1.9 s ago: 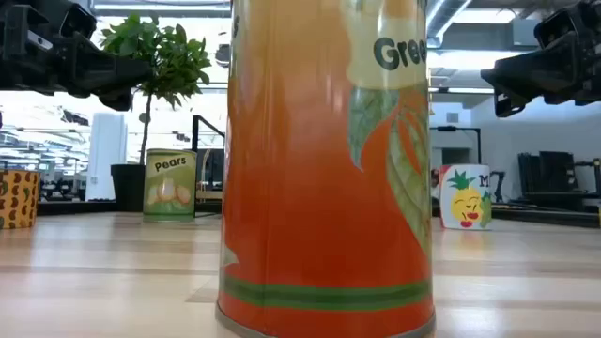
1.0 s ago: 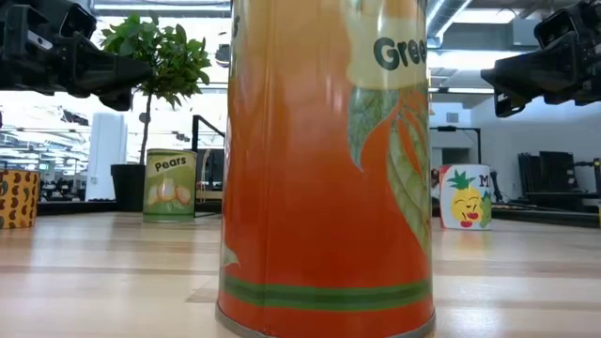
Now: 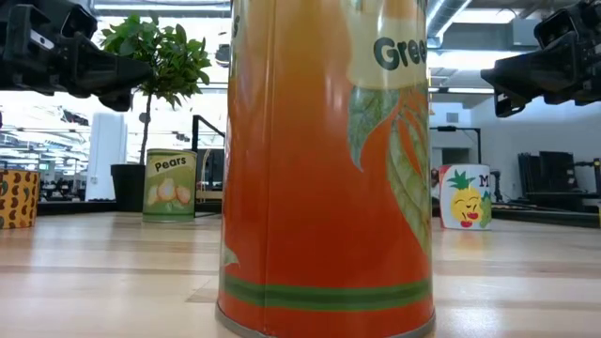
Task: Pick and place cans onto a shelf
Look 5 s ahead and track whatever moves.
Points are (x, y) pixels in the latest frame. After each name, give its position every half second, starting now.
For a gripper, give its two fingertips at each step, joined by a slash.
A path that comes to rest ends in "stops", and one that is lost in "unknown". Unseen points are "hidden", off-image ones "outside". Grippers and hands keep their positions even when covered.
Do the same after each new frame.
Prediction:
robot's left gripper: (151, 75)/(148, 72) (152, 75)/(149, 71) (153, 76)/(150, 72) (161, 82)/(160, 78) (162, 87)/(161, 83) (163, 92)/(162, 88) stops
robot's right gripper: (497, 73)/(483, 81) (497, 73)/(483, 81) (497, 71)/(483, 80) (489, 49)/(478, 63) (484, 26)/(474, 43) outside (442, 0)/(439, 17) (464, 74)/(456, 82) (473, 150)/(462, 151) (473, 184)/(465, 182) (465, 160)/(465, 160)

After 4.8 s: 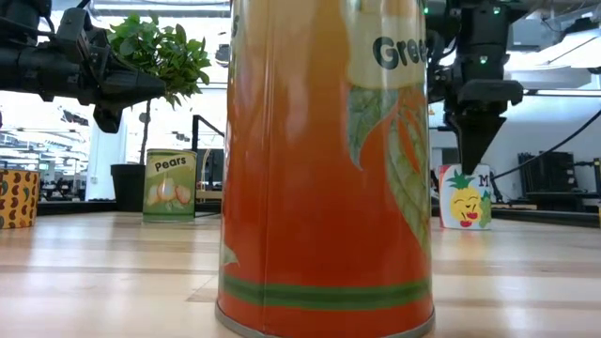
robot's right gripper: (470, 178)/(469, 178) (398, 75)/(398, 75) (311, 91)/(311, 91) (300, 129)/(300, 129) (298, 147)/(298, 147) (294, 145)/(294, 145) (291, 144)/(290, 144) (293, 145)/(293, 145) (296, 131)/(295, 129) (362, 15)/(361, 23) (449, 26)/(449, 31)

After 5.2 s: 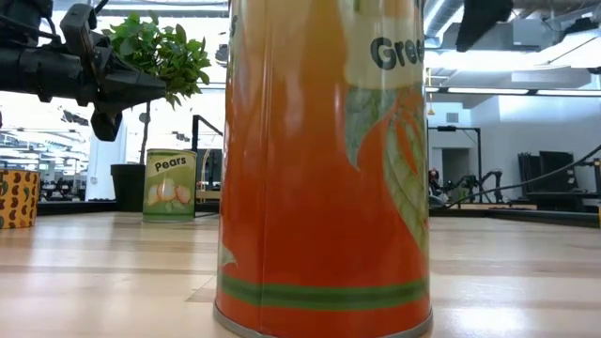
green pears can: (170, 185) (170, 185) (170, 185) (170, 185) (170, 185) (173, 185) (176, 186) (189, 174) (219, 146) hidden hidden
robot's left gripper: (164, 94)/(163, 89) (164, 94)/(163, 89) (163, 62)/(162, 56) (178, 57)/(178, 53) (185, 91)/(184, 89) (175, 130)/(173, 130) (168, 152)/(161, 151) (171, 162)/(170, 162) (211, 113)/(211, 113) (235, 124)/(235, 124) (249, 129)/(249, 129)
robot's right gripper: (458, 50)/(458, 56) (417, 86)/(418, 95) (408, 116)/(410, 125) (406, 117)/(409, 126) (418, 131)/(420, 139) (422, 134)/(424, 141) (426, 137)/(427, 144) (432, 143)/(433, 150) (439, 149)/(440, 155) stops

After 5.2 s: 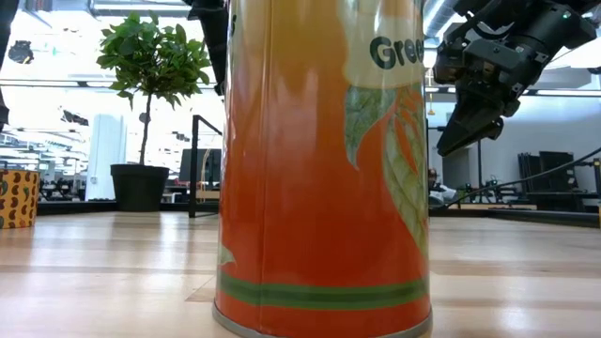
robot's left gripper: (245, 132)/(245, 132) (245, 143)/(245, 143) (247, 147)/(247, 147) (259, 122)/(262, 121) (313, 126)/(314, 125) (301, 159)/(302, 160) (288, 159)/(289, 161) (275, 106)/(276, 101) (165, 48)/(159, 37) outside outside
robot's right gripper: (442, 149)/(442, 154) (441, 148)/(441, 154) (440, 147)/(440, 153) (440, 147)/(440, 153) (440, 147)/(440, 153) (440, 147)/(440, 153) (440, 147)/(440, 153) (440, 147)/(440, 153) (439, 147)/(439, 152) (444, 146)/(442, 152) (435, 137)/(435, 145)

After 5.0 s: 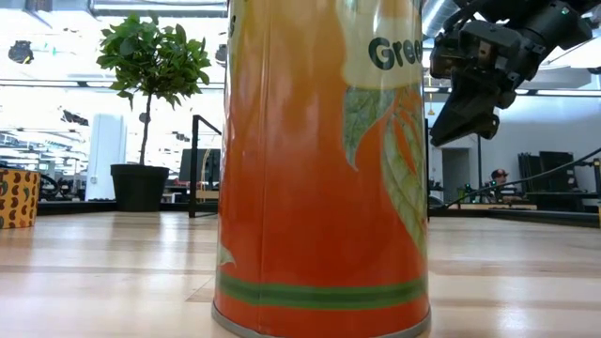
blue tomato can: hidden hidden hidden hidden hidden (116, 104) hidden hidden hidden hidden (239, 161)
robot's left gripper: outside outside outside outside outside (163, 75)/(163, 75) (240, 106)/(240, 106) (240, 129)/(240, 129) (230, 133)/(230, 133) stops
robot's right gripper: (435, 137)/(435, 145) (444, 134)/(443, 143) (445, 134)/(445, 143) (446, 135)/(445, 144) (452, 140)/(451, 149) (459, 147)/(458, 155) (459, 147)/(458, 155) (460, 148)/(459, 156) (463, 147)/(461, 156) stops

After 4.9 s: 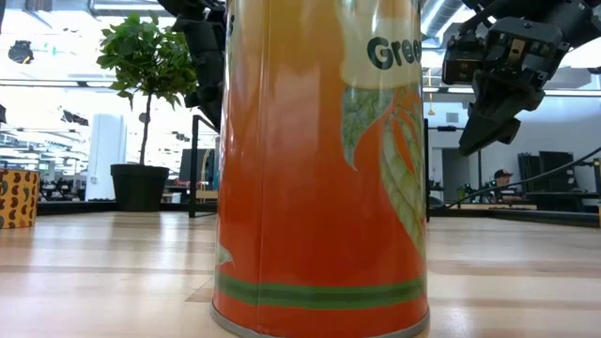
robot's left gripper: (227, 136)/(229, 136) (244, 93)/(247, 88) (236, 91)/(237, 90) (259, 112)/(261, 112) (256, 132)/(259, 133) (246, 132)/(250, 133) (245, 134)/(248, 135) (252, 133)/(256, 133) (271, 76)/(273, 73) (182, 70)/(182, 70) (146, 109)/(147, 107)
robot's right gripper: (466, 147)/(464, 156) (466, 147)/(464, 156) (464, 147)/(462, 156) (465, 148)/(462, 156) (465, 148)/(463, 156) (465, 148)/(462, 156) (468, 147)/(465, 156) (468, 147)/(465, 156) (411, 90)/(408, 103) (324, 56)/(328, 63) (299, 124)/(302, 126)

